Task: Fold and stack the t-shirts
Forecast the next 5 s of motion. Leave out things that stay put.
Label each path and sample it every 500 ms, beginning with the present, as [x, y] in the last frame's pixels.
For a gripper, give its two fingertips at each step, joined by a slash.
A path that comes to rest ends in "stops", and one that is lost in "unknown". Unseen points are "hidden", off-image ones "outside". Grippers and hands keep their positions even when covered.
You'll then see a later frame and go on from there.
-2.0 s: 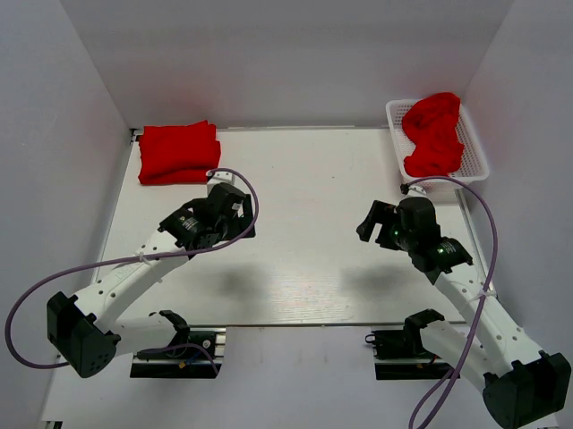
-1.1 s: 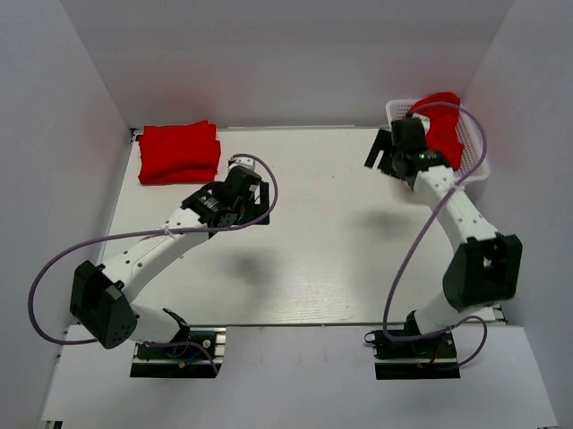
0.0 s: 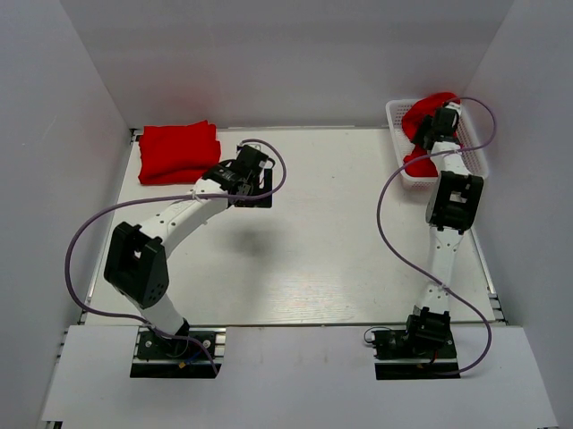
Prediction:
red t-shirt: [433, 134] [432, 132] [459, 73] [329, 167] [259, 259] [259, 259] [259, 259] [259, 259] [259, 259] [280, 245] [302, 210]
robot's left gripper: [233, 201]/[263, 203] [232, 197]/[262, 198] [226, 189]/[257, 188] [208, 197]/[242, 194] [196, 225]/[229, 219] [217, 281]/[247, 280] [233, 313]/[262, 317] [234, 332]/[263, 336] [241, 329]/[242, 329] [249, 270]/[249, 270] [218, 181]/[218, 181]
robot's right gripper: [419, 140]/[434, 147] [438, 125]/[438, 125] [477, 23]/[477, 23] [350, 98]/[358, 93] [350, 201]/[372, 206] [325, 244]/[349, 242] [309, 244]/[334, 242] [297, 251]/[323, 248] [294, 253]/[309, 251] [310, 231]/[310, 231] [382, 174]/[382, 174]

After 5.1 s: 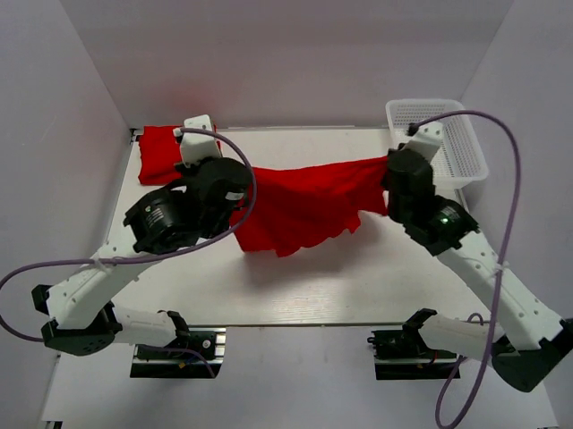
red t-shirt: [306, 202] [325, 180] [338, 167] [322, 203] [309, 199] [305, 190] stops
robot's left gripper: [213, 166]/[213, 166] [146, 93]/[146, 93] [139, 78]/[139, 78] [206, 128]/[206, 128] [213, 135]/[213, 135] [209, 142]/[233, 143] [200, 137]/[230, 136] [193, 244]/[222, 237] [203, 247]/[230, 239] [217, 241]/[222, 239] [217, 243]/[217, 243]
robot's right gripper: [397, 162]/[397, 162] [495, 111]/[495, 111] [564, 95]/[564, 95] [442, 141]/[442, 141] [397, 134]/[397, 134] [362, 127]/[387, 125] [357, 140]/[385, 139] [377, 237]/[405, 245] [379, 234]/[405, 245] [380, 231]/[406, 243] [379, 237]/[404, 248]

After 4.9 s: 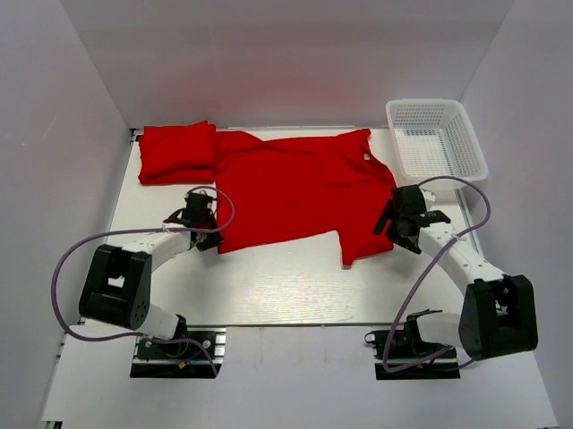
red t-shirt: [305, 190] [305, 190] [307, 191] [317, 197] [344, 214] [344, 217] [344, 218] [344, 218] [341, 219] [338, 221] [338, 222]
robot's left gripper: [218, 243]/[218, 243] [216, 239]/[216, 239] [216, 240]/[216, 240] [206, 189]/[206, 189] [203, 167]/[203, 167] [241, 222]/[265, 220] [302, 244]/[327, 256] [340, 264]/[362, 284] [335, 265]/[356, 283] [323, 276]/[344, 290] [319, 283]/[337, 295]
robot's right gripper: [381, 234]/[407, 246] [378, 241]/[401, 252] [386, 245]/[388, 246] [404, 200]/[404, 200] [443, 160]/[443, 160] [422, 207]/[422, 207] [421, 222]/[421, 222] [423, 227]/[423, 227] stops

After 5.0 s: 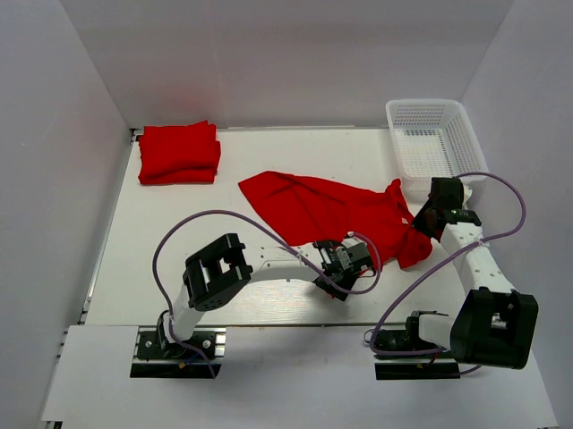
red t-shirt: [338, 223] [342, 219] [336, 203] [325, 170] [341, 163] [342, 166] [317, 169] [347, 152] [337, 131] [336, 194] [321, 255]
robot's left gripper: [319, 283]/[338, 295] [315, 280]/[315, 280] [270, 170]/[270, 170] [149, 100]/[149, 100] [161, 66]/[161, 66] [164, 85]/[164, 85] [228, 51]/[228, 51] [230, 77]/[230, 77] [173, 55]/[173, 55] [91, 99]/[91, 99] [191, 99]/[191, 99]
robot's right gripper: [420, 227]/[420, 227] [421, 225]/[421, 225] [458, 172]/[458, 172] [529, 110]/[529, 110] outside outside [478, 82]/[478, 82] [473, 87]/[473, 87] [526, 82]/[526, 82] outside [460, 130]/[460, 130]

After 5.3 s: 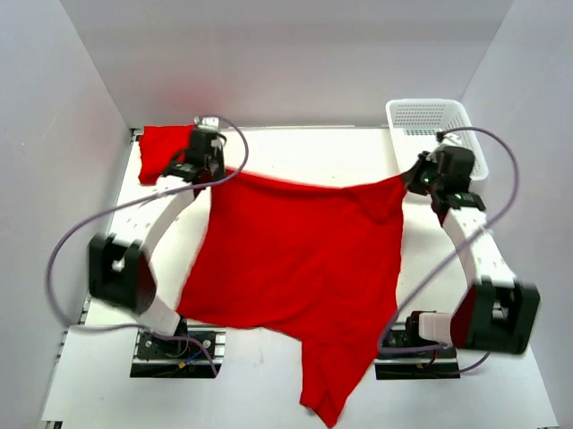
red t-shirt: [300, 268] [299, 255] [296, 243] [294, 252] [293, 265] [292, 265] [291, 262] [293, 267] stops
robot's left gripper: [217, 172]/[217, 172] [207, 167]/[207, 167] [212, 162]/[212, 162] [200, 166]/[200, 166] [198, 191]/[198, 191] [198, 178]/[198, 178] [202, 168]/[202, 168] [196, 200]/[196, 200] [173, 199]/[201, 194] [193, 181]/[220, 176] [211, 209]/[232, 206]
robot's right gripper: [404, 176]/[404, 176] [383, 164]/[383, 164] [382, 155]/[382, 155] [389, 186]/[389, 186] [381, 227]/[381, 227] [375, 248]/[375, 248] [379, 223]/[379, 223] [376, 249]/[376, 249] [379, 249]/[400, 255] [349, 254]/[375, 253] [335, 244]/[360, 246]

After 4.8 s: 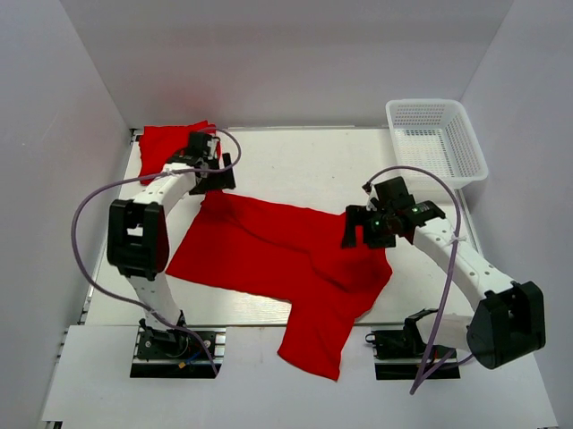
red t-shirt: [293, 267] [293, 267] [293, 267] [293, 267] [293, 267] [293, 267] [293, 267] [291, 269] [291, 269] [291, 269] [296, 249]
robot's left gripper: [206, 192]/[233, 187] [212, 217]/[220, 216] [208, 219]/[220, 216] [213, 196]/[227, 192] [218, 199]/[218, 199] [209, 209]/[209, 209] [205, 227]/[205, 227] [195, 235]/[195, 235] [172, 228]/[198, 218] [199, 217]/[226, 210] [205, 216]/[230, 207]
robot's right gripper: [341, 246]/[367, 246] [335, 243]/[360, 246] [337, 248]/[362, 251] [339, 248]/[364, 251] [341, 247]/[367, 250] [341, 248]/[367, 250] [342, 248]/[367, 250] [342, 249]/[368, 251] [343, 247]/[370, 249] [341, 240]/[367, 241] [345, 214]/[370, 216]

